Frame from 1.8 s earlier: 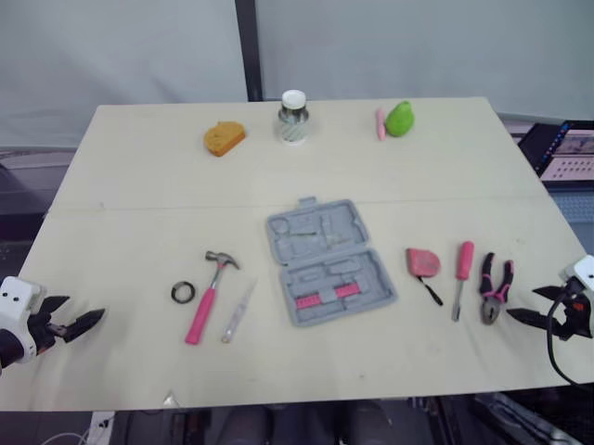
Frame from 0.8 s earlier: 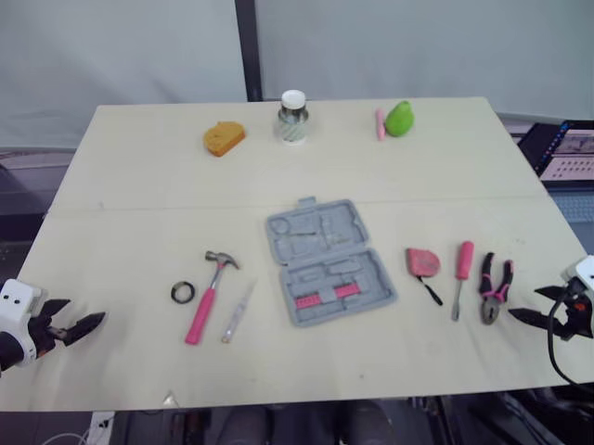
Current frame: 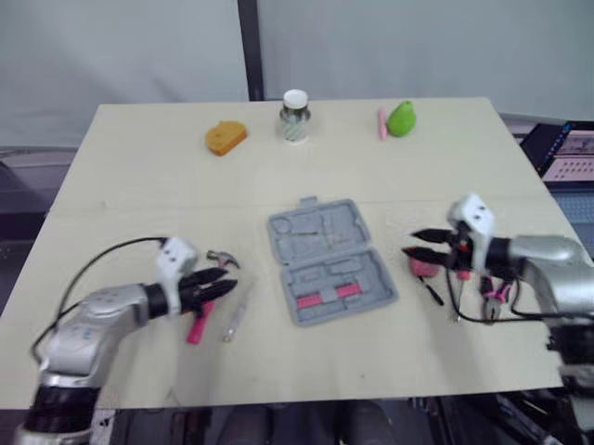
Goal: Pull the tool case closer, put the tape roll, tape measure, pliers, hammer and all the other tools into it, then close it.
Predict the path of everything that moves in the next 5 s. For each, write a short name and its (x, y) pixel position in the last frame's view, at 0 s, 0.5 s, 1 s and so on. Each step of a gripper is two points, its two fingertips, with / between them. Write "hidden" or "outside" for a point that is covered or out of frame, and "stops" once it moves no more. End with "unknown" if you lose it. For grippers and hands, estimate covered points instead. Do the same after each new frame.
grey tool case: (329, 261) (329, 261) (328, 263) (323, 298) (318, 334) (317, 351) (317, 354) stops
left gripper: (228, 270)/(238, 281) (260, 270)/(264, 276) (287, 266)/(287, 269) (278, 296)/(278, 299) (270, 326)/(270, 329) (267, 341)/(267, 343) (268, 343)/(268, 346) (262, 346)/(262, 349) (255, 351)/(255, 354) (98, 317)/(132, 326) (41, 319)/(82, 324)
right gripper: (410, 234)/(401, 249) (386, 240)/(382, 248) (369, 244)/(368, 247) (367, 282)/(367, 285) (365, 321)/(365, 324) (365, 340)/(365, 343) (366, 344)/(366, 347) (372, 346)/(372, 349) (379, 340)/(379, 343) (542, 299)/(517, 305) (584, 292)/(548, 297)

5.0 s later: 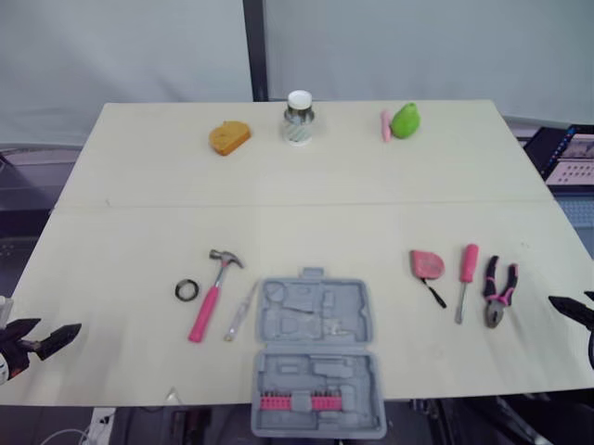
black tape roll: (187, 289) (187, 289) (184, 291) (178, 293) (178, 293) (178, 293) (178, 293) (176, 293) (181, 285) (234, 280) (270, 285)
left gripper: (41, 319)/(82, 324) (124, 293)/(148, 318) (180, 279)/(191, 309) (188, 286)/(193, 304) (182, 291)/(186, 305) (178, 294)/(181, 307) (179, 296)/(182, 309) (180, 297)/(182, 304) (185, 288)/(187, 292) (238, 283)/(239, 286) (274, 288)/(275, 291)
right gripper: (584, 292)/(548, 297) (431, 275)/(417, 307) (331, 263)/(329, 313) (317, 262)/(314, 312) (314, 265)/(309, 315) (312, 267)/(307, 317) (312, 267)/(307, 317) (311, 267)/(306, 317) (318, 266)/(313, 316) (374, 255)/(367, 306) (401, 250)/(392, 303)

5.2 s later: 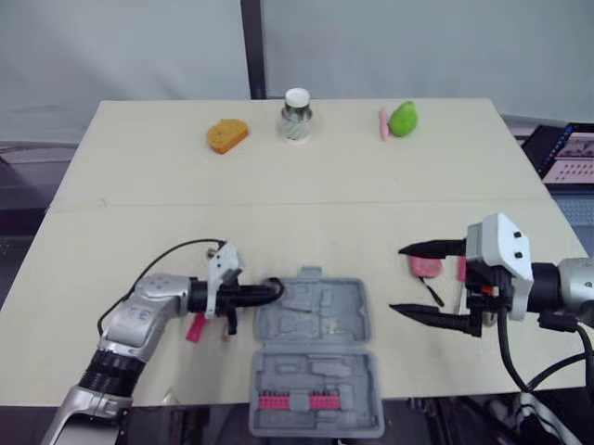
left gripper: (276, 291)/(278, 295) (278, 294)/(279, 298) (277, 292)/(278, 296) (278, 285)/(284, 304) (275, 287)/(279, 303) (275, 284)/(280, 299) (276, 281)/(281, 296) (277, 278)/(281, 292) (279, 282)/(283, 296) (279, 283)/(283, 296) (229, 245)/(237, 257)
right gripper: (397, 251)/(388, 306) (392, 248)/(381, 300) (391, 245)/(380, 297) (391, 245)/(380, 298) (389, 249)/(378, 302) (388, 250)/(376, 302) (386, 250)/(375, 302) (385, 250)/(374, 302) (385, 250)/(374, 302) (387, 250)/(376, 301) (438, 242)/(417, 282)

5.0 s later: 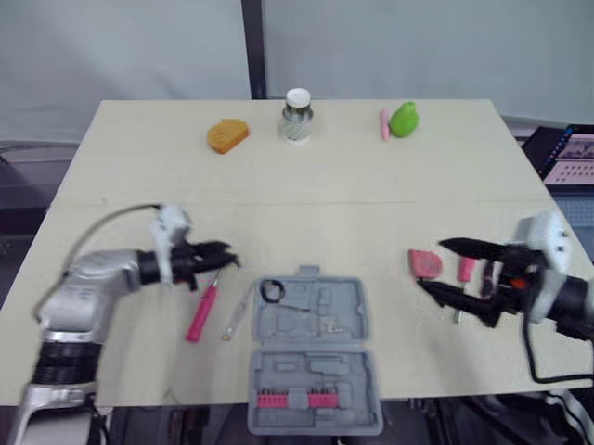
pink tape measure: (425, 264) (420, 262) (420, 262) (422, 263) (422, 265) (421, 268) (420, 271) (416, 295) (408, 340) stops
left gripper: (229, 245)/(237, 257) (85, 283)/(120, 295) (73, 294)/(111, 304) (186, 274)/(210, 301) (262, 265)/(276, 303) (284, 271)/(294, 314) (305, 277)/(312, 324) (313, 291)/(313, 342) (301, 315)/(292, 367) (297, 318)/(293, 372) (293, 320)/(291, 376)
right gripper: (438, 242)/(417, 282) (584, 292)/(546, 297) (559, 290)/(524, 299) (490, 281)/(457, 291) (445, 278)/(416, 288) (435, 285)/(416, 292) (425, 292)/(416, 296) (415, 320)/(412, 321) (407, 365)/(404, 371) (412, 338)/(414, 368) (410, 314)/(414, 358)

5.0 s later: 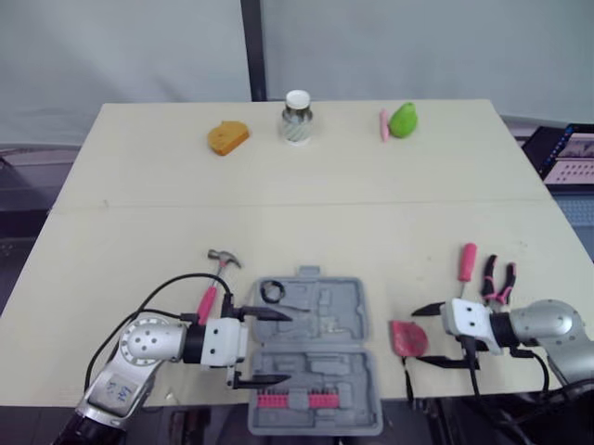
pink tape measure: (408, 340) (408, 340) (407, 338) (382, 307) (365, 292) (351, 293) (345, 292) (342, 292) stops
left gripper: (293, 320)/(291, 376) (291, 324)/(291, 379) (292, 323)/(292, 378) (287, 296)/(295, 346) (283, 286)/(296, 334) (280, 288)/(293, 335) (279, 285)/(293, 332) (279, 285)/(293, 331) (279, 285)/(293, 332) (278, 286)/(292, 333) (275, 283)/(290, 330)
right gripper: (410, 314)/(414, 358) (402, 321)/(407, 363) (403, 322)/(406, 357) (378, 291)/(380, 326) (362, 277)/(364, 310) (349, 277)/(351, 310) (344, 276)/(346, 310) (339, 274)/(342, 310) (328, 270)/(330, 309) (314, 273)/(314, 301) (334, 275)/(331, 295)

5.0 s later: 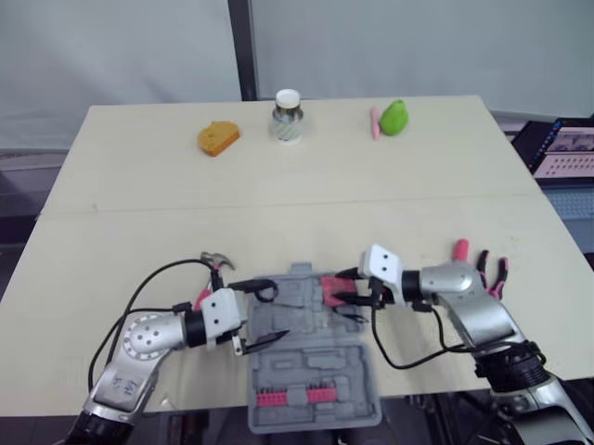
left gripper: (275, 283)/(290, 330) (276, 283)/(289, 330) (264, 276)/(279, 320) (191, 282)/(215, 315) (77, 297)/(114, 313) (135, 287)/(168, 308) (194, 278)/(222, 304) (259, 272)/(273, 309) (325, 266)/(325, 313) (358, 265)/(353, 318) (359, 266)/(354, 319)
right gripper: (334, 275)/(331, 295) (336, 279)/(333, 299) (343, 280)/(339, 300) (423, 289)/(409, 305) (553, 302)/(522, 313) (509, 283)/(481, 301) (476, 271)/(451, 293) (487, 294)/(459, 301) (497, 316)/(467, 310) (500, 319)/(468, 305) (497, 311)/(467, 298)

